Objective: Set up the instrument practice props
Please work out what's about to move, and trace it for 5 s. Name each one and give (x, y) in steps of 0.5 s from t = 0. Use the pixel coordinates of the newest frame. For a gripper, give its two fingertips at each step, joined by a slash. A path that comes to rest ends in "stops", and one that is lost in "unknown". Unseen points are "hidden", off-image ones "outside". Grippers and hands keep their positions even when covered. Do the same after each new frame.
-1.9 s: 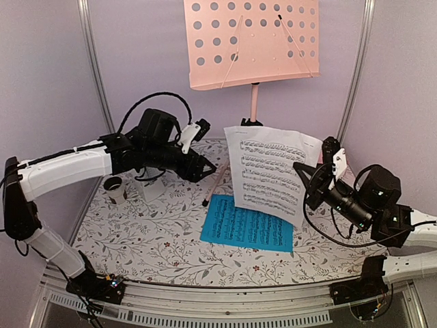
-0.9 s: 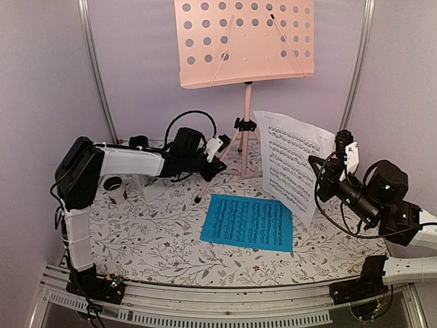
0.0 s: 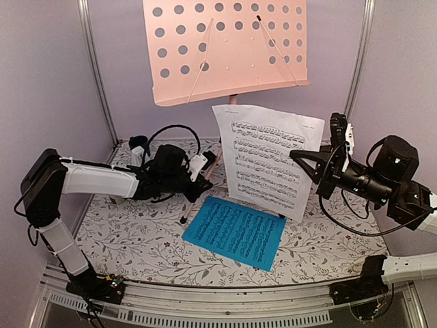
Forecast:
white sheet music: (266, 161) (272, 120) (296, 71) (293, 44) (287, 31) (281, 23) (268, 28) (264, 30) (252, 32) (228, 29) (212, 36)
robot's left gripper: (209, 184)/(211, 186) (200, 173)/(213, 188) (212, 177)/(222, 198) (186, 71)/(207, 75) (176, 44)/(195, 43) (202, 50)/(218, 50) (208, 51)/(209, 51) (210, 50)/(210, 50) (216, 51)/(217, 52) stops
robot's right gripper: (291, 152)/(291, 152) (294, 116)/(294, 116) (336, 54)/(336, 54) (325, 28)/(325, 28) (325, 10)/(325, 10) outside (303, 8)/(303, 8) (308, 6)/(308, 6) (284, 4)/(284, 4) outside (248, 1)/(248, 1)

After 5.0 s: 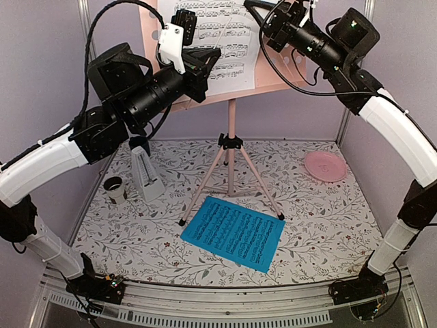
white sheet music: (210, 37) (201, 38) (197, 41) (192, 42) (191, 42) (191, 42) (190, 42) (190, 42) (190, 42) (190, 42) (197, 40)
robot's left gripper: (218, 52)/(219, 52) (217, 51)/(217, 51) (217, 51)/(217, 51) (211, 50)/(223, 55) (204, 49)/(234, 64) (167, 52)/(206, 66) (143, 105)/(170, 116) (157, 165)/(175, 172) (182, 190)/(194, 199) (186, 196)/(195, 202) (199, 193)/(202, 195)
robot's right gripper: (247, 2)/(247, 2) (240, 0)/(240, 0) (234, 5)/(234, 5) (232, 7)/(236, 3) (231, 9)/outside (239, 9)/outside (263, 20)/(272, 5) (263, 127)/(267, 106) (257, 176)/(270, 163) (257, 192)/(271, 183) (262, 196)/(272, 190)

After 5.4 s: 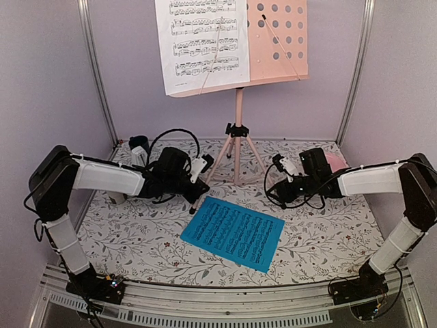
white sheet music: (204, 38) (205, 37) (219, 35) (233, 33) stops
blue sheet music: (234, 232) (234, 232) (235, 232) (235, 232) (235, 232) (235, 232) (233, 232) (231, 229) (227, 226) (221, 229) (220, 229)
pink music stand: (236, 90) (238, 90) (253, 89) (269, 91) stops
robot's left gripper: (204, 187)/(206, 188) (203, 185)/(205, 186) (215, 177)/(217, 179) (218, 171)/(223, 176) (188, 172)/(201, 178) (168, 217)/(181, 213) (178, 239)/(190, 231) (193, 238)/(203, 227) (195, 228)/(206, 215) (189, 244)/(198, 227) (188, 252)/(197, 234)
robot's right gripper: (268, 193)/(277, 188) (269, 187)/(271, 185) (280, 193)/(282, 191) (283, 198)/(287, 197) (282, 185)/(295, 182) (265, 206)/(274, 202) (256, 227)/(262, 224) (247, 225)/(253, 223) (239, 228)/(245, 225) stops

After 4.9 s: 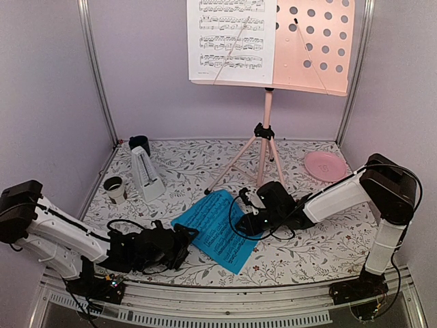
white sheet music: (231, 33) (231, 33) (231, 33) (231, 33) (231, 33) (231, 33) (231, 33) (231, 33) (229, 34) (215, 35) (189, 39)
blue sheet music: (220, 229) (219, 230) (216, 234) (211, 229) (206, 194) (200, 171) (199, 165) (202, 164) (197, 157) (194, 140) (202, 116)
pink music stand: (269, 93) (269, 93) (269, 93) (269, 93) (269, 93) (269, 93) (269, 93) (269, 93) (267, 93) (254, 94) (233, 98)
robot's left gripper: (188, 251)/(197, 232) (192, 241)/(199, 226) (191, 226)/(193, 223) (203, 205)/(203, 205) (199, 194)/(199, 194) (171, 165)/(171, 165) (166, 157)/(166, 157) (169, 156)/(169, 156) (164, 147)/(164, 147) (156, 128)/(156, 128) (156, 108)/(156, 108)
robot's right gripper: (236, 228)/(242, 226) (236, 230)/(241, 228) (237, 244)/(245, 240) (248, 206)/(258, 198) (270, 193)/(277, 181) (276, 156)/(291, 150) (268, 136)/(282, 131) (263, 117)/(273, 113) (256, 115)/(259, 113) (243, 117)/(246, 115) (222, 124)/(225, 121)

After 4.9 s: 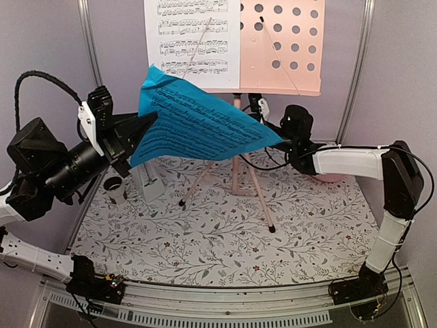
white sheet music: (193, 38) (175, 41) (175, 41) (175, 41) (175, 41) (175, 41) hidden (175, 41) stops
blue sheet music: (199, 121) (208, 103) (199, 74) (188, 54) (180, 40) (181, 43) (176, 47) (184, 72) (206, 137) (220, 193) (229, 208)
pink music stand: (236, 97) (223, 101) stops
robot's left gripper: (157, 114)/(157, 114) (161, 97)/(161, 97) (149, 61)/(149, 61) (143, 22)/(143, 22) (140, 26)/(140, 26) (147, 37)/(147, 37) (144, 34)/(144, 34) (144, 53)/(144, 53) (180, 140)/(180, 140) (211, 192)/(211, 192) (221, 200)/(221, 200)
robot's right gripper: (226, 122)/(229, 120) (213, 128)/(217, 125) (220, 139)/(234, 131) (254, 143)/(264, 135) (275, 135)/(287, 128) (282, 128)/(294, 122) (276, 126)/(288, 117) (303, 121)/(308, 99) (309, 126)/(305, 100) (267, 162)/(264, 132) (249, 177)/(249, 164)

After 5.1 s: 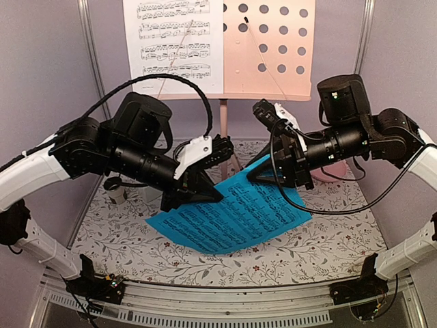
blue sheet music: (231, 208) (246, 190) (248, 172) (246, 185) (242, 195) (240, 202) (245, 195) (256, 157) (258, 128) (237, 107) (206, 70)
robot's left gripper: (221, 199)/(221, 199) (188, 161)/(196, 192) (175, 154)/(177, 180) (177, 159)/(177, 159) (193, 174)/(193, 174) (210, 187)/(210, 187) (211, 182)/(211, 182) (170, 134)/(176, 165) (204, 145)/(204, 173) (215, 145)/(215, 145) (159, 43)/(159, 43)
robot's right gripper: (247, 178)/(247, 170) (268, 160)/(268, 160) (303, 131)/(303, 131) (293, 165)/(299, 133) (277, 166)/(290, 133) (241, 192)/(248, 164) (239, 186)/(239, 184) (282, 135)/(282, 135) (300, 107)/(300, 107) (299, 99)/(300, 96) (295, 43)/(312, 42)

